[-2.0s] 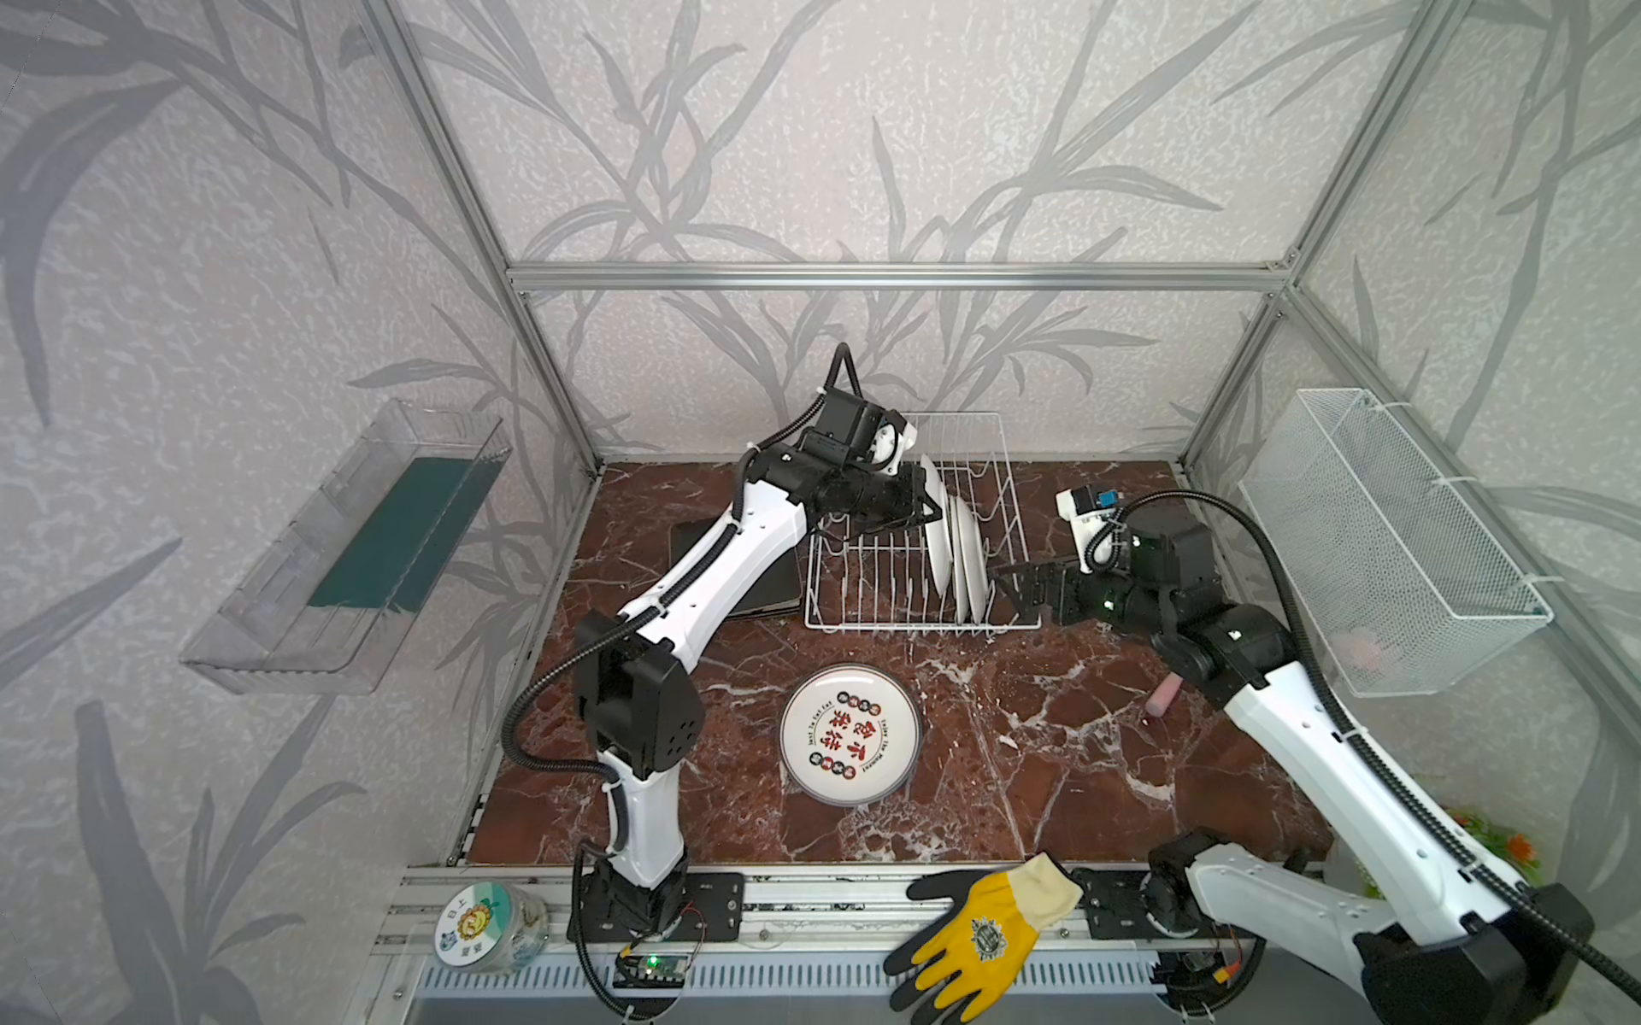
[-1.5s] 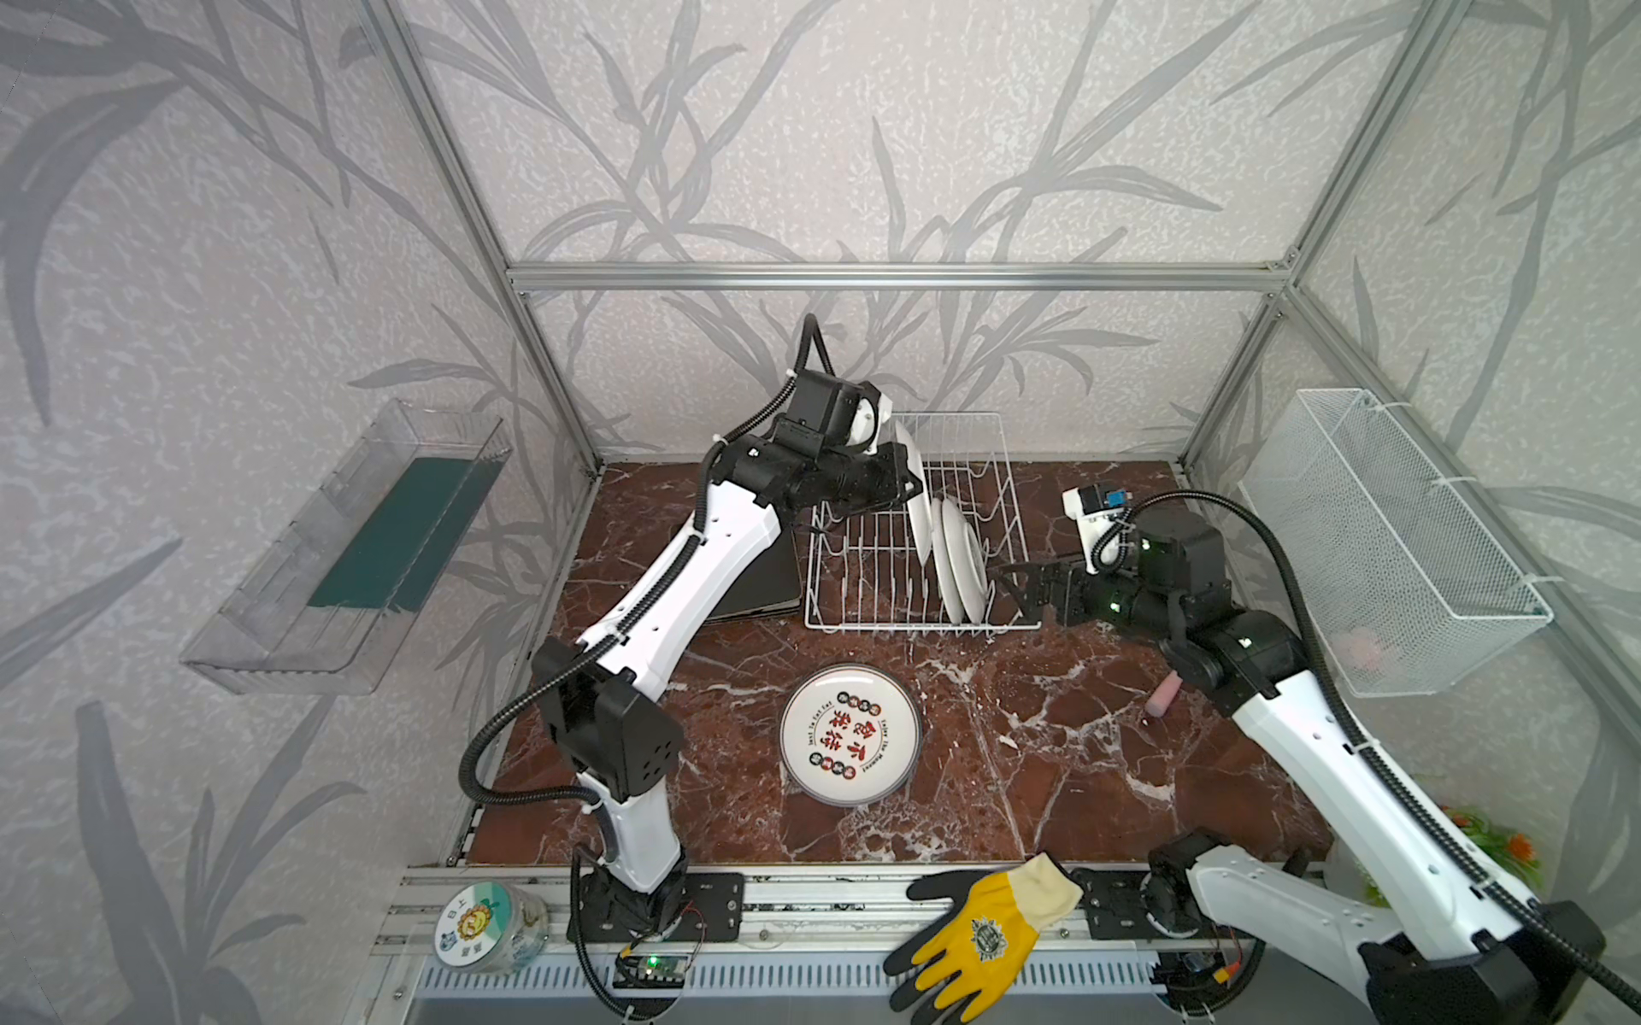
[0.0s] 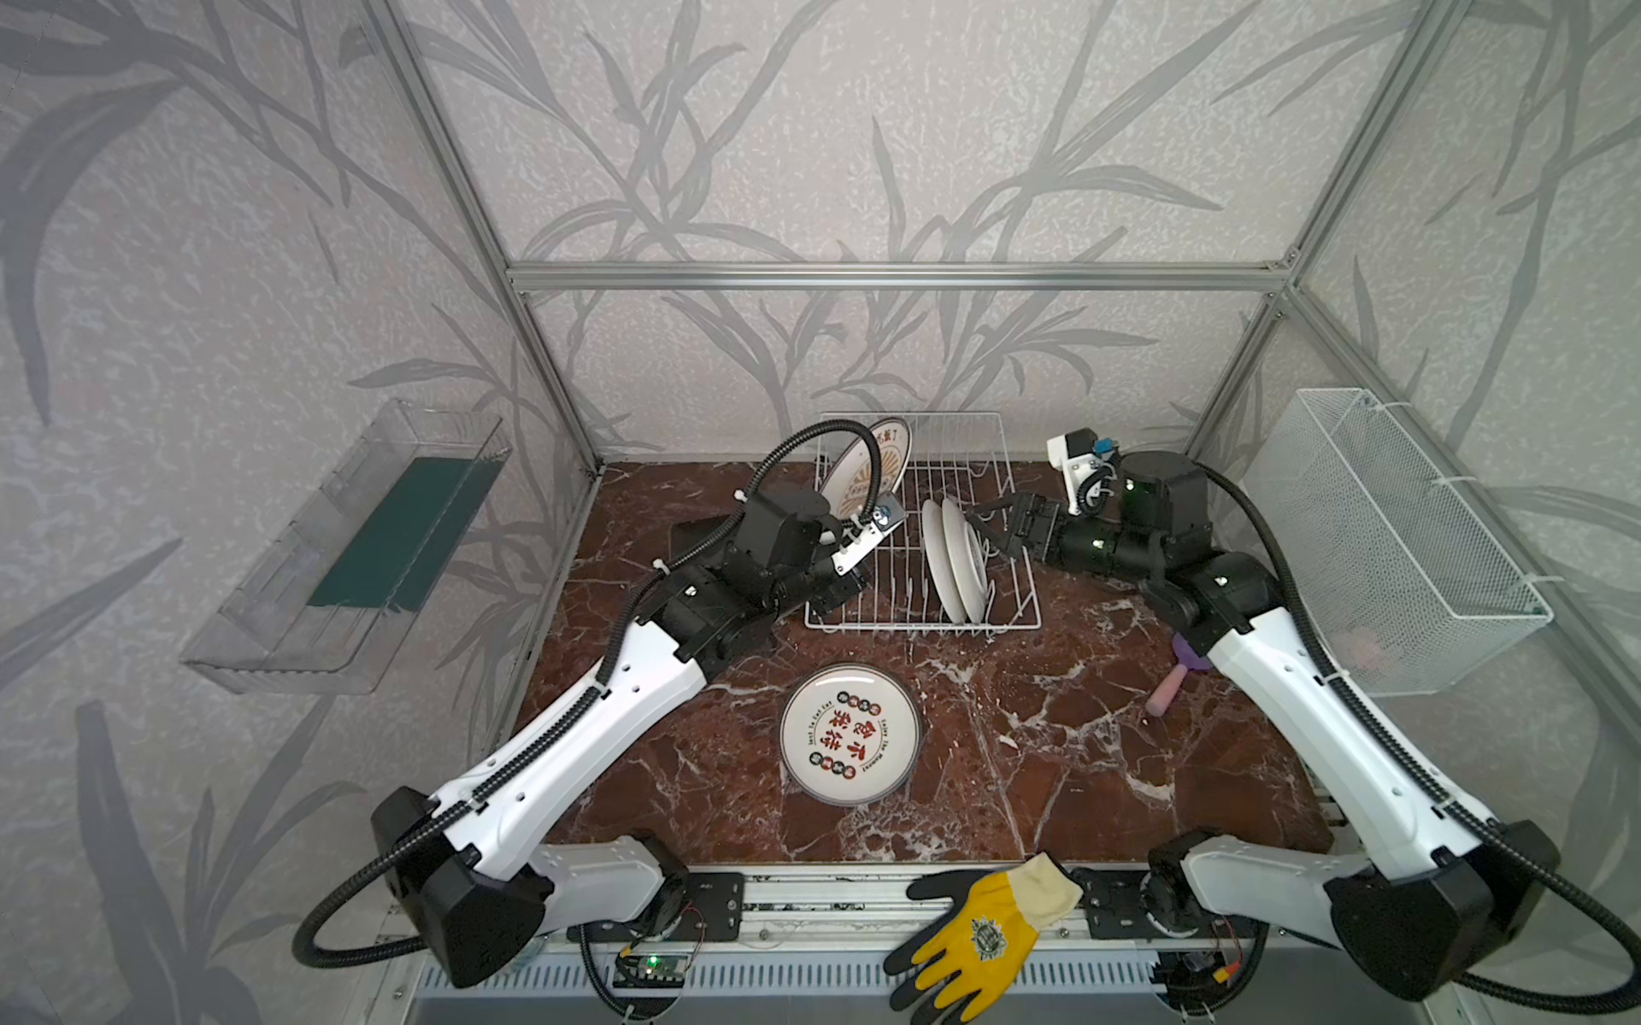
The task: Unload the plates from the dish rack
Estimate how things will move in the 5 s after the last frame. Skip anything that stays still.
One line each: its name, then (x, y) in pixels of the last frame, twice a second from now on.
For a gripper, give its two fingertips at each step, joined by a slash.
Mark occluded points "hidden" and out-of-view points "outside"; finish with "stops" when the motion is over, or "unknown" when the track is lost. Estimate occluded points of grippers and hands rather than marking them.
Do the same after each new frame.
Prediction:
white plate with orange sunburst: (864, 477) (887, 515) (897, 523) (900, 530) (903, 525) (924, 523) (945, 535) (936, 542) (929, 542) (923, 541) (914, 544)
robot's left gripper: (858, 539)/(860, 541) (862, 570)/(863, 573) (876, 576)/(876, 579) (878, 582)/(878, 585) (881, 578)/(881, 585) (849, 526)/(878, 594) (804, 480)/(859, 507) (835, 526)/(870, 529) (857, 542)/(876, 544) (861, 542)/(862, 542) (863, 541)/(863, 540)
robot's right gripper: (969, 513)/(1008, 527) (959, 503)/(992, 524) (950, 518)/(976, 534) (944, 532)/(961, 541) (949, 531)/(953, 534) (967, 533)/(970, 536) (998, 538)/(1001, 540) (989, 539)/(992, 540) (972, 535)/(974, 536) (965, 534)/(967, 534) (963, 536)/(985, 535)

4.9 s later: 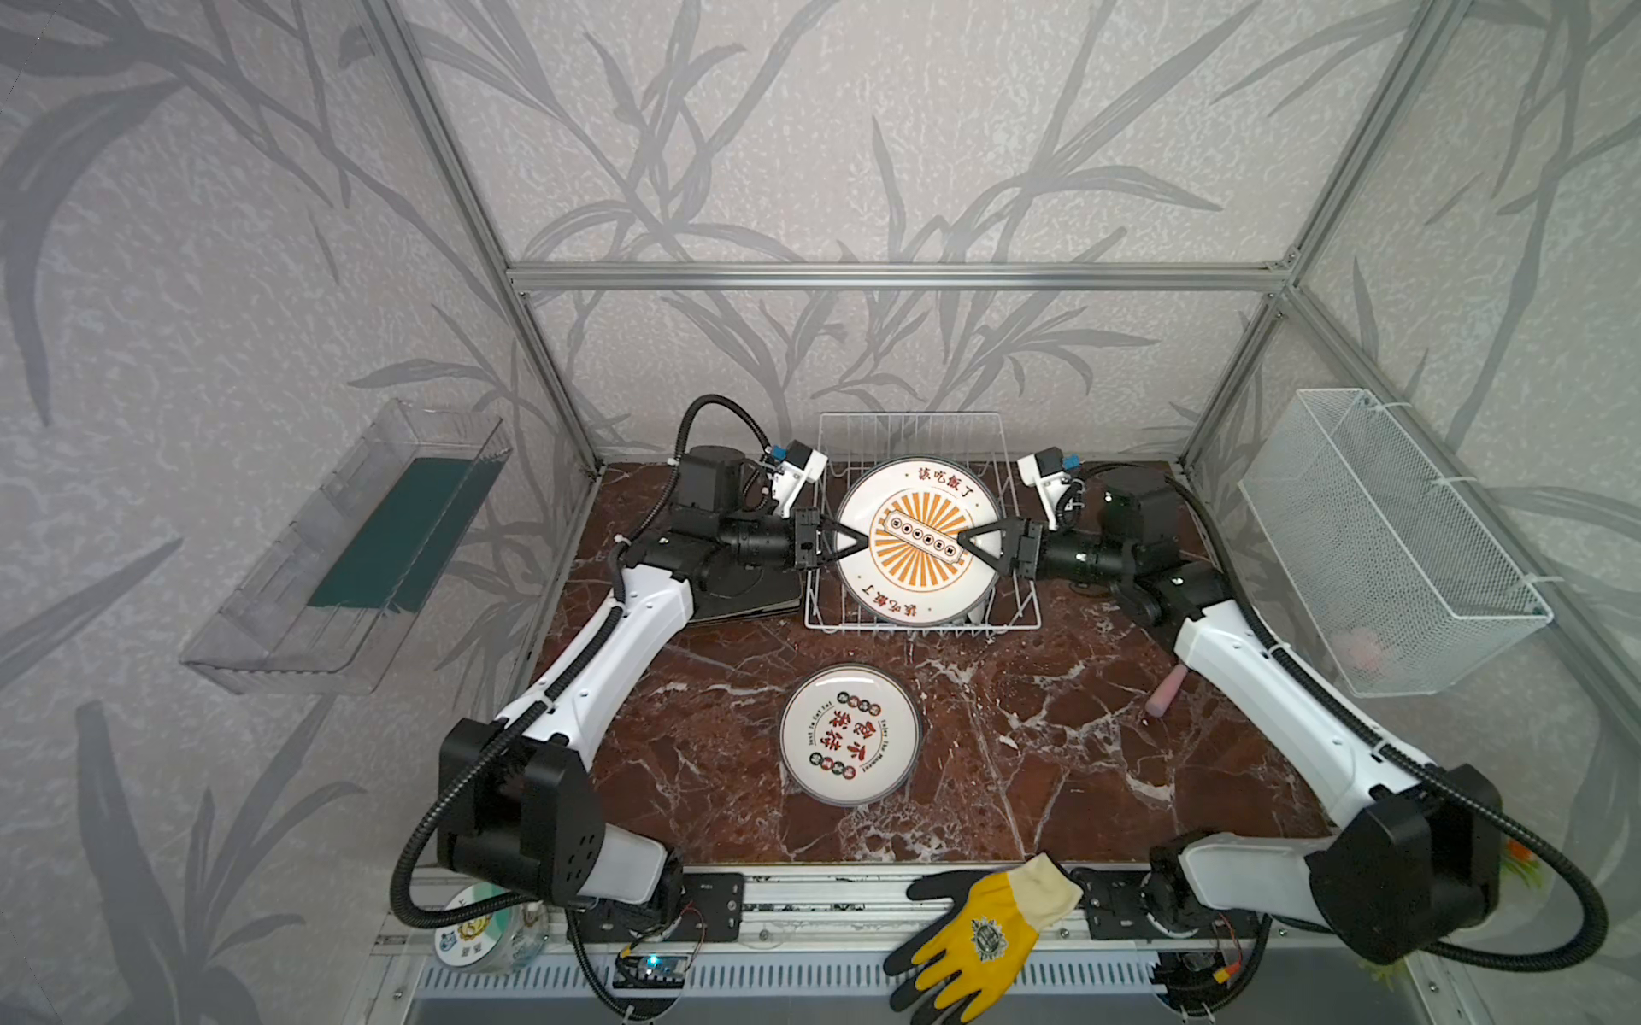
white plate with orange sunburst: (918, 541) (892, 590) (861, 676) (842, 720) (837, 724) (841, 726) stops
robot's left gripper: (864, 541)/(865, 541) (836, 581)/(837, 581) (803, 687)/(805, 686) (791, 731)/(793, 729) (790, 736)/(792, 735) (797, 733)/(798, 732) (791, 739)/(806, 726) (768, 741)/(807, 713) (761, 737)/(804, 708) (763, 632)/(811, 611) (832, 562)/(875, 549)
robot's right gripper: (959, 537)/(978, 539) (968, 543)/(1004, 536) (977, 564)/(1016, 550) (972, 607)/(1010, 574) (963, 622)/(1003, 582) (964, 612)/(1007, 574) (962, 608)/(1007, 571) (962, 607)/(1007, 572) (962, 606)/(1008, 572) (971, 599)/(1021, 566) (991, 585)/(1050, 560)

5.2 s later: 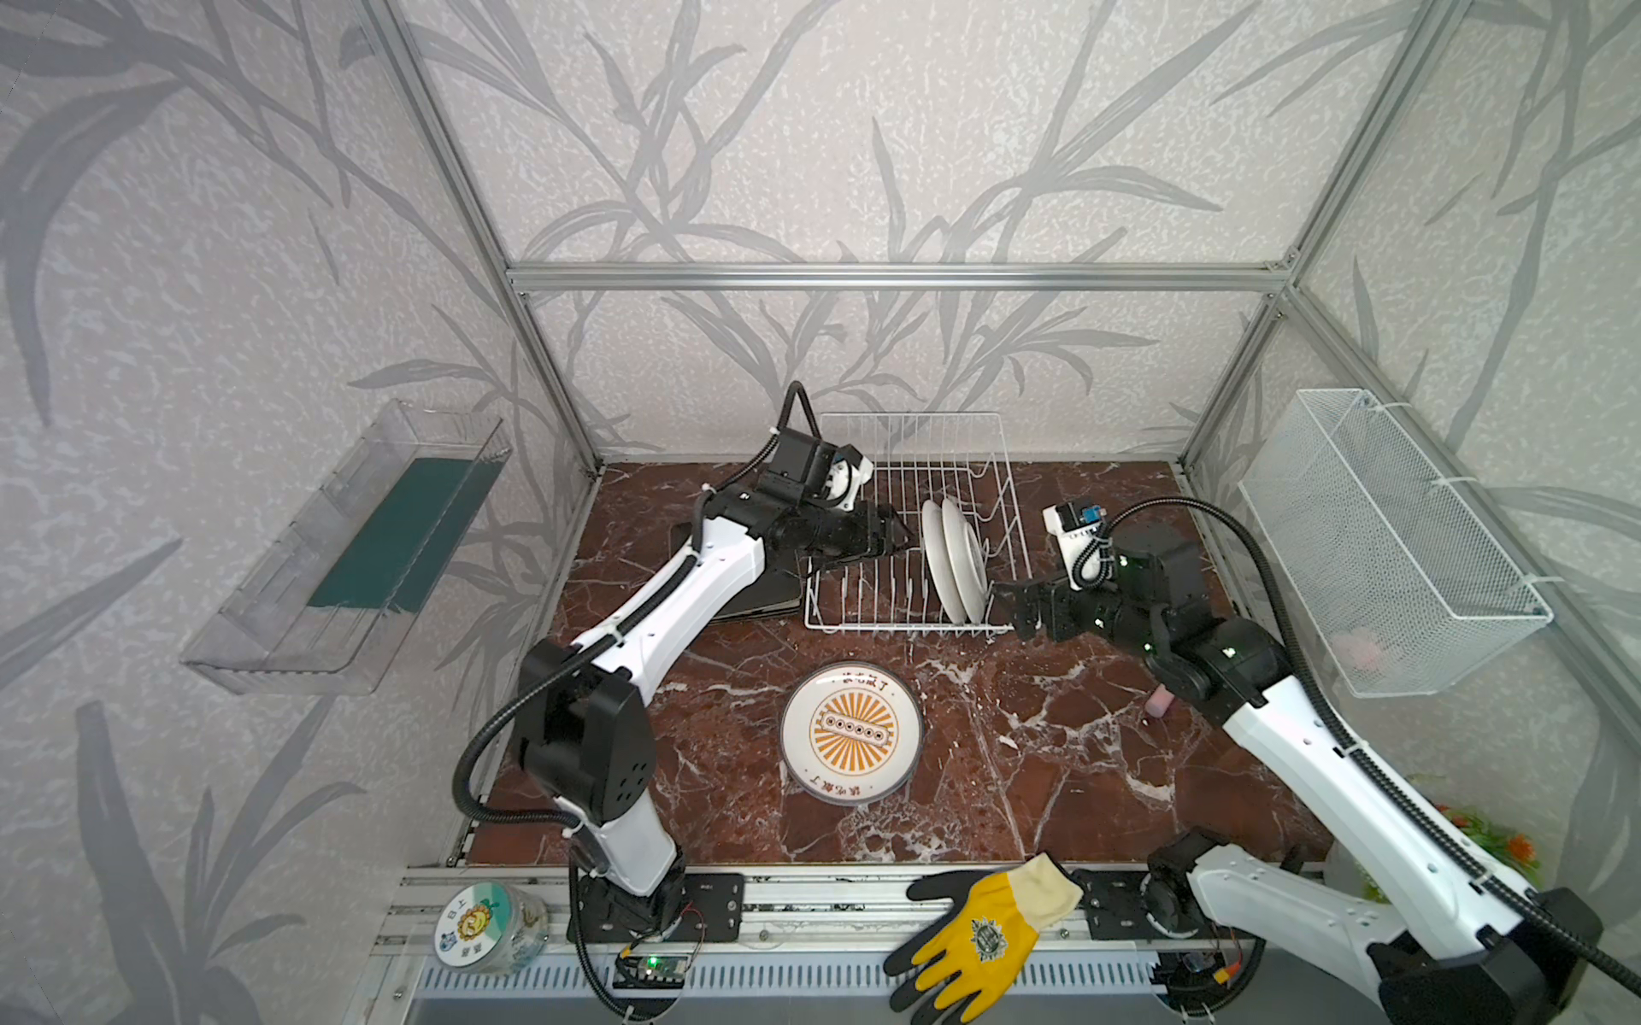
white plate with orange sunburst: (944, 559) (944, 559) (944, 559) (949, 559) (949, 556) (953, 552) (953, 539) (949, 530) (929, 519) (906, 501) (878, 482)
robot's left gripper: (874, 550)/(912, 541) (909, 549)/(930, 543) (930, 549)/(941, 546) (944, 540)/(946, 539) (951, 538)/(952, 537) (951, 533)/(953, 531) (950, 514)/(952, 513) (946, 506)/(947, 505) (926, 497)/(928, 496) (910, 483)/(912, 482) (882, 479)/(884, 479)

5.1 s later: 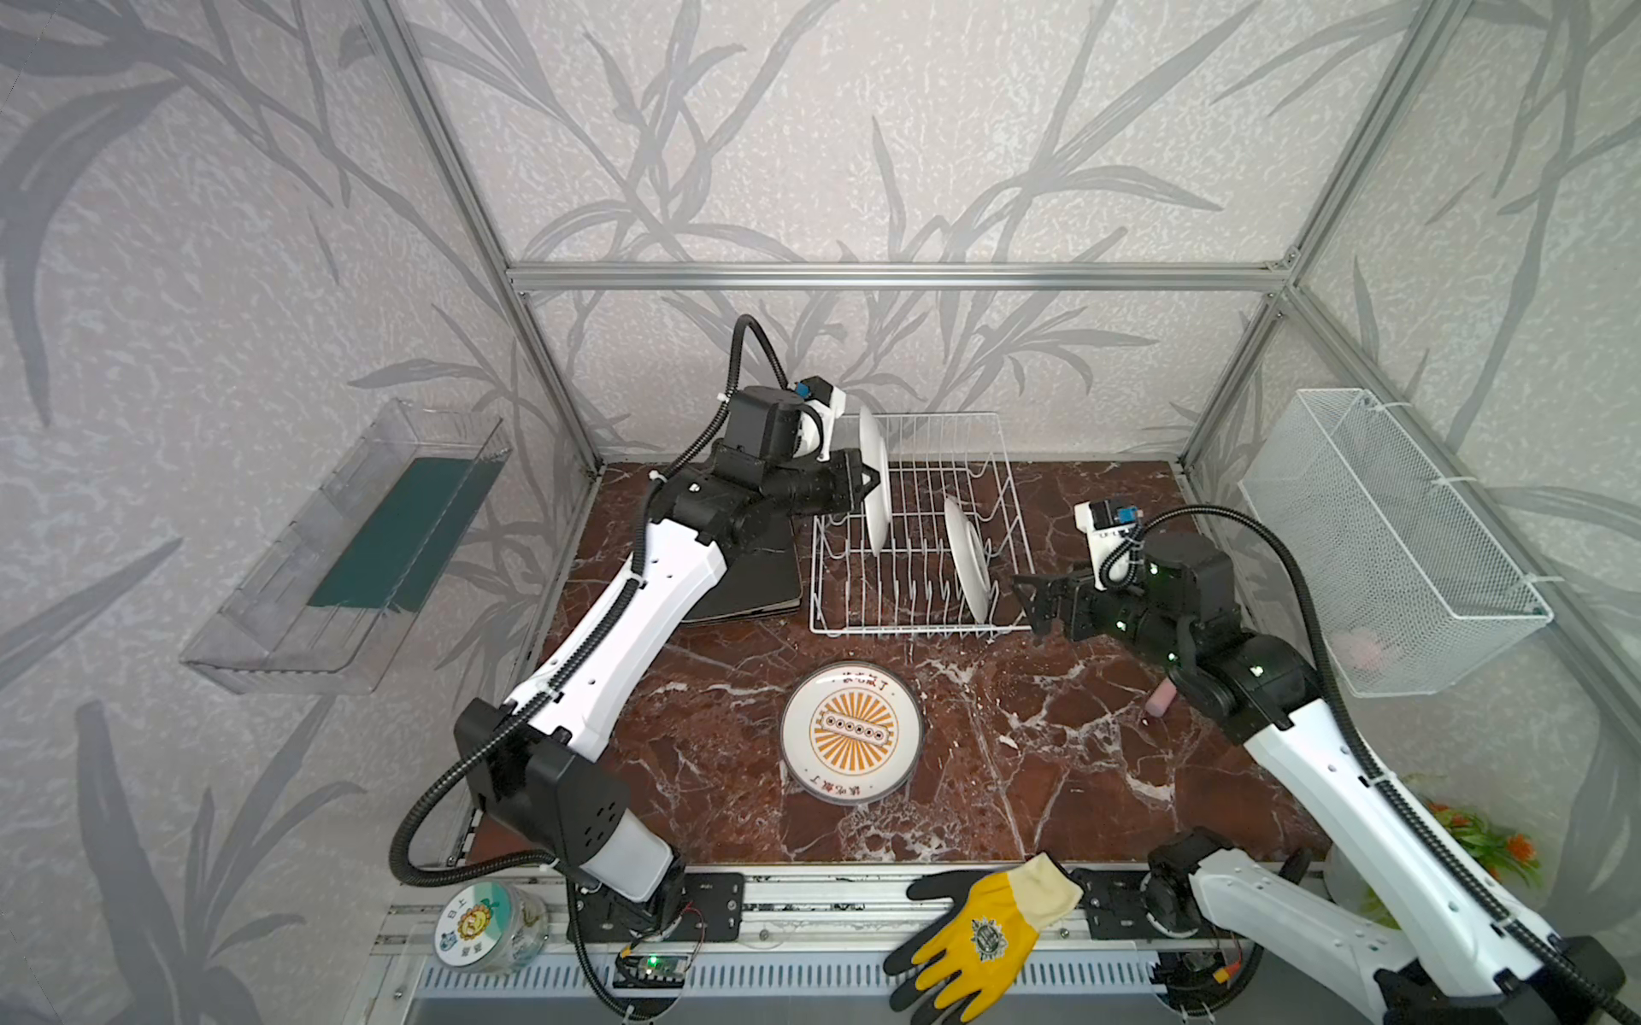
white plate with orange sunburst: (874, 479) (850, 473) (855, 488) (893, 508) (909, 523) (911, 522) (913, 520) (921, 525) stops
robot's left gripper: (877, 478)/(879, 478) (837, 495)/(839, 496) (848, 543)/(850, 545) (880, 564)/(881, 567) (893, 579)/(893, 581) (901, 583)/(901, 586) (902, 579)/(902, 581) (884, 543)/(902, 602) (782, 483)/(843, 512) (832, 505)/(867, 506) (851, 526)/(880, 522)
robot's right gripper: (1012, 580)/(1073, 567) (998, 565)/(1055, 558) (984, 544)/(1037, 542) (969, 520)/(1015, 525) (958, 520)/(988, 532) (957, 531)/(973, 540) (964, 528)/(968, 531) (973, 535)/(977, 538) stops

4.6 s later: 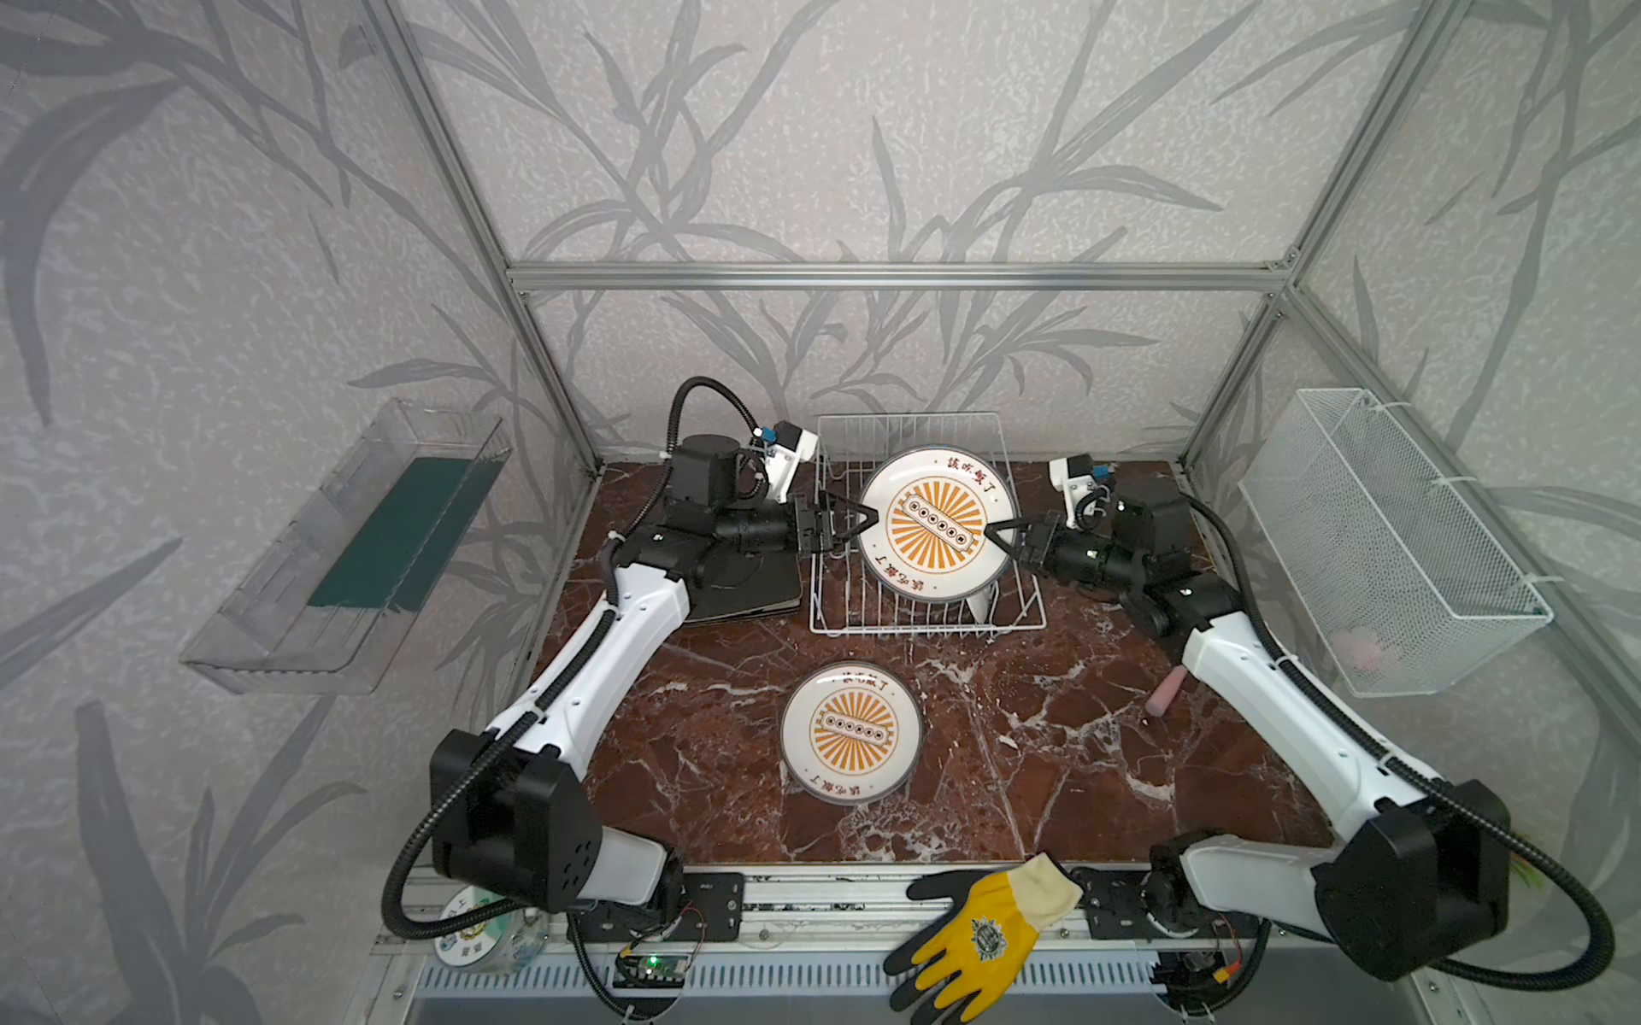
white plate with orange sunburst: (936, 525) (928, 528) (928, 530) (922, 528) (916, 526) (898, 554) (866, 628) (847, 705) (849, 721) stops
robot's left gripper: (842, 519)/(874, 516) (858, 529)/(883, 525) (877, 536)/(890, 533) (883, 534)/(884, 534) (881, 530)/(883, 529) (853, 549)/(855, 548) (816, 638)/(818, 637) (797, 722)/(800, 721) (808, 726)/(810, 725) stops
robot's right gripper: (987, 529)/(990, 531) (980, 531)/(983, 533) (979, 531)/(981, 533) (978, 528)/(980, 530) (972, 528)/(987, 537) (984, 549)/(1022, 550) (978, 597)/(1025, 565) (964, 617)/(1012, 575) stops

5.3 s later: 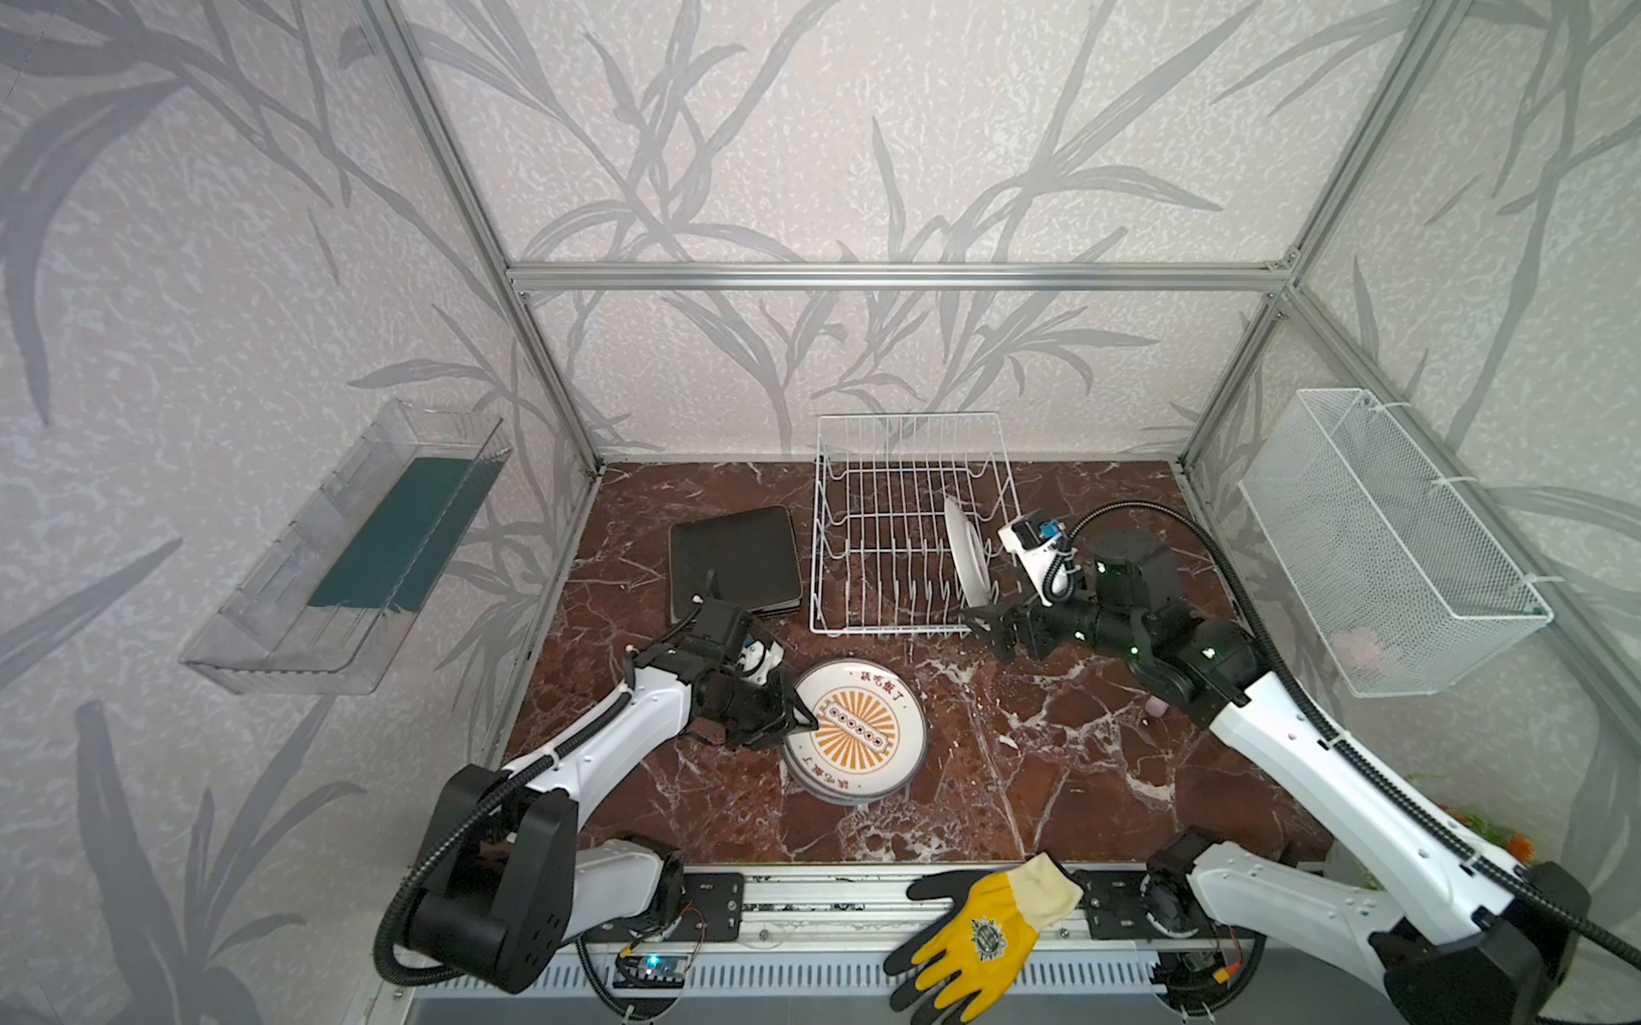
robot's left gripper: (801, 736)/(817, 726) (784, 743)/(814, 724) (764, 744)/(810, 716) (746, 654)/(803, 630) (781, 575)/(838, 558) (872, 552)/(921, 542) (949, 556)/(984, 546) (962, 559)/(977, 554) (975, 551)/(979, 550) (983, 548)/(985, 547) (982, 538)/(984, 537)
robot's right gripper: (961, 615)/(1011, 575) (961, 615)/(1011, 575) (961, 615)/(1011, 575) (972, 607)/(1025, 568) (999, 594)/(1062, 567) (1035, 576)/(1102, 570) (1044, 575)/(1109, 575) stops

